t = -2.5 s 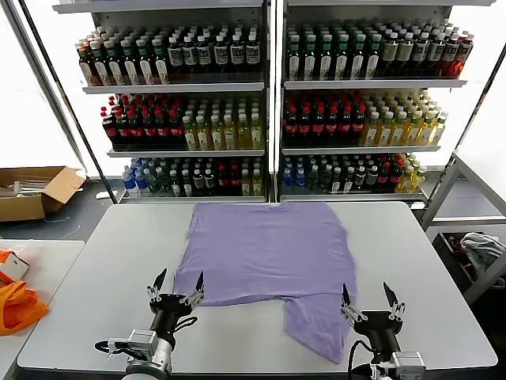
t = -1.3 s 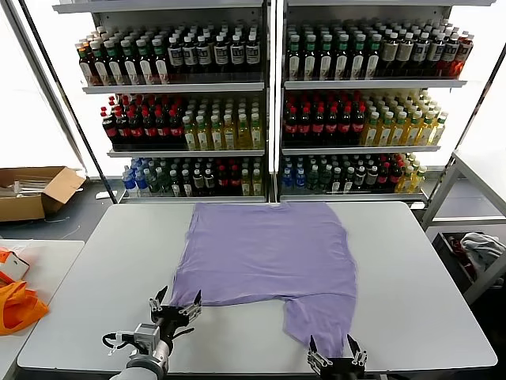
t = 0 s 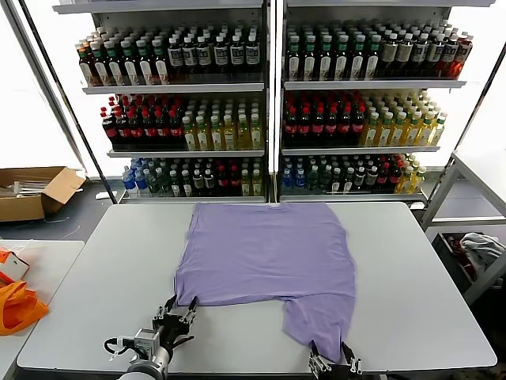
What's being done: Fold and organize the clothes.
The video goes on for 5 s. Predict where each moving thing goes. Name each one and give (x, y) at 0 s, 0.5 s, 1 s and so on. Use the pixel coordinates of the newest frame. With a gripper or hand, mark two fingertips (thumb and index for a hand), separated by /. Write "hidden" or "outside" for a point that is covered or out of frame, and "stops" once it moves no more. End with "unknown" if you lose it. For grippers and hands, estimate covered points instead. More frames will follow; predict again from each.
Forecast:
purple T-shirt: (273, 263) (273, 262) (274, 261) (273, 256) (271, 248) (269, 241) stops
robot's left gripper: (178, 298)/(193, 299) (187, 300)/(188, 300) (192, 294)/(194, 294) (189, 276)/(191, 276) (191, 258)/(192, 258) (194, 246)/(195, 246) (193, 248)/(195, 248) (192, 248)/(196, 248) (184, 248)/(205, 248) (180, 251)/(208, 252) (171, 252)/(199, 252)
robot's right gripper: (336, 350)/(317, 348) (327, 348)/(325, 348) (333, 327)/(331, 326) (347, 292)/(345, 292) (349, 261)/(347, 261) (343, 248)/(341, 248) (332, 247)/(330, 247) (332, 241)/(323, 241) (355, 243)/(329, 237) (372, 259)/(341, 252) (369, 269)/(338, 263)

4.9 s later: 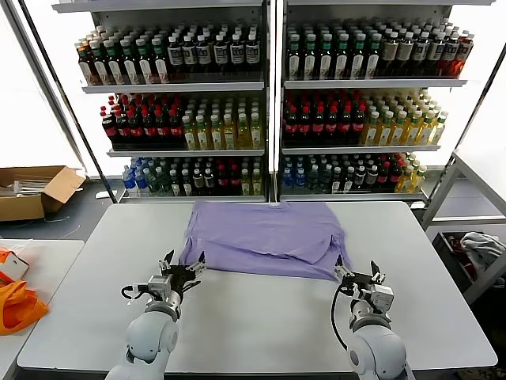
purple T-shirt: (267, 239) (267, 239) (267, 239) (267, 241) (267, 245) (268, 248) (274, 272) (274, 291) stops
robot's left gripper: (172, 251)/(201, 252) (169, 255)/(197, 256) (175, 261)/(194, 262) (185, 266)/(188, 267) (184, 268)/(185, 268) (179, 268)/(181, 269) (178, 302)/(180, 302) (173, 324)/(175, 324) (171, 316)/(189, 317) (164, 300)/(199, 302) (169, 287)/(202, 289)
robot's right gripper: (371, 266)/(339, 261) (364, 277)/(333, 273) (355, 281)/(340, 279) (346, 282)/(344, 281) (353, 275)/(350, 275) (367, 286)/(364, 286) (376, 321)/(374, 320) (375, 336)/(370, 336) (391, 326)/(363, 322) (400, 303)/(362, 297) (391, 288)/(356, 283)

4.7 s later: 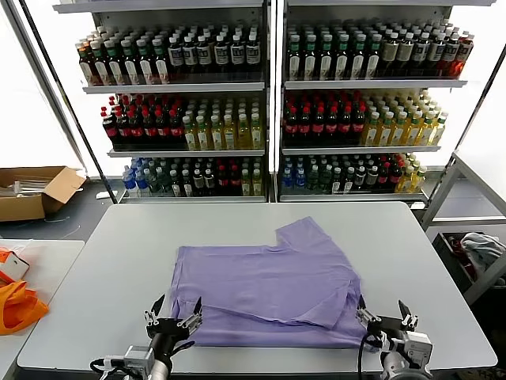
robot's left gripper: (164, 295)/(199, 297) (170, 280)/(202, 283) (175, 266)/(205, 268) (176, 247)/(205, 250) (172, 242)/(200, 244) (170, 247)/(196, 249) (170, 250)/(197, 251) (181, 252)/(193, 252) (188, 250)/(189, 250) (188, 241)/(189, 241) (185, 245)/(186, 245)
robot's right gripper: (400, 296)/(363, 291) (377, 283)/(345, 279) (361, 255)/(331, 252) (340, 224)/(312, 222) (329, 216)/(303, 215) (326, 222)/(301, 221) (323, 228)/(299, 227) (316, 235)/(306, 234) (315, 232)/(313, 232) (317, 221)/(316, 221) (329, 229)/(327, 229)

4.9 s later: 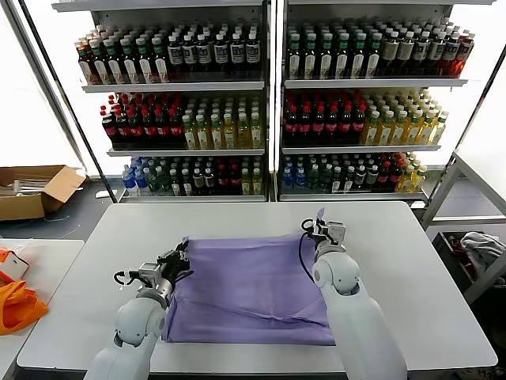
purple T-shirt: (267, 290) (266, 298) (268, 306) (270, 310) (270, 310) (271, 310) (271, 310) (271, 310) (216, 302) (161, 294) (106, 286)
robot's left gripper: (185, 242)/(186, 242) (186, 258)/(187, 258) (186, 271)/(187, 272) (187, 281)/(188, 281) (181, 281)/(194, 284) (163, 276)/(194, 282) (157, 290)/(189, 292) (166, 303)/(188, 302) (177, 303)/(181, 303) (116, 274)/(118, 274) (36, 238)/(39, 238)
robot's right gripper: (326, 224)/(324, 224) (344, 252)/(342, 252) (352, 272)/(349, 271) (355, 285)/(352, 284) (360, 295)/(342, 293) (385, 288)/(350, 283) (391, 275)/(354, 269) (395, 270)/(358, 265) (399, 265)/(361, 260) (394, 259)/(357, 254) (392, 257)/(355, 252)

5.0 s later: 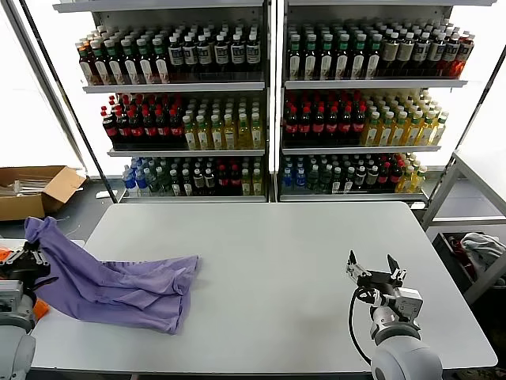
purple T-shirt: (106, 286) (143, 291) (146, 291) (147, 293) (148, 293) (148, 293) (148, 293) (148, 293) (148, 293) (145, 292) (138, 291)
human hand: outside outside outside outside outside outside outside (503, 288)/(489, 275) (503, 291)/(488, 280) (500, 289)/(482, 279) (495, 283)/(473, 271)
robot's left gripper: (36, 238)/(39, 238) (126, 257)/(128, 258) (164, 264)/(166, 264) (180, 273)/(183, 274) (183, 274)/(203, 275) (163, 248)/(191, 242) (99, 262)/(134, 260) (89, 275)/(123, 276) (96, 287)/(128, 284) (110, 291)/(129, 287) (116, 289)/(118, 289)
robot's right gripper: (392, 257)/(355, 252) (400, 262)/(363, 256) (400, 271)/(362, 265) (397, 274)/(360, 268) (395, 273)/(358, 267) (385, 271)/(349, 266) (382, 270)/(346, 266) (384, 271)/(347, 267) (384, 273)/(348, 269) (385, 272)/(348, 268) (388, 269)/(351, 265)

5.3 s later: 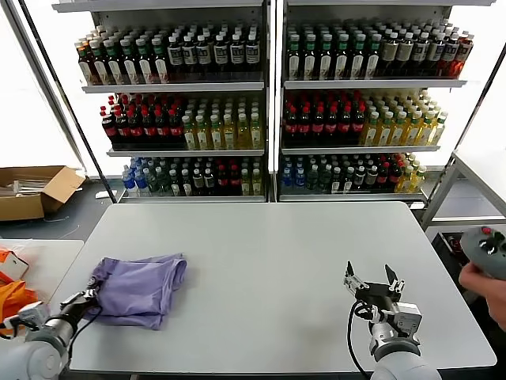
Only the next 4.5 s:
purple T-shirt: (134, 290) (74, 279) (117, 273) (174, 280) (197, 284) (198, 284) (198, 284) (198, 284) (215, 279) (268, 271)
robot's left gripper: (94, 282)/(96, 281) (24, 250)/(27, 250) (129, 251)/(131, 252) (222, 275)/(225, 276) (243, 268)/(258, 272) (196, 248)/(227, 254) (159, 253)/(192, 257) (152, 257)/(185, 260) (153, 259)/(186, 261) (160, 258)/(193, 260)
robot's right gripper: (386, 266)/(350, 262) (383, 268)/(347, 264) (393, 278)/(356, 273) (391, 288)/(353, 283) (377, 290)/(342, 285) (313, 281)/(284, 274) (260, 271)/(235, 263) (244, 271)/(233, 267) (260, 269)/(258, 269) (316, 263)/(313, 263)

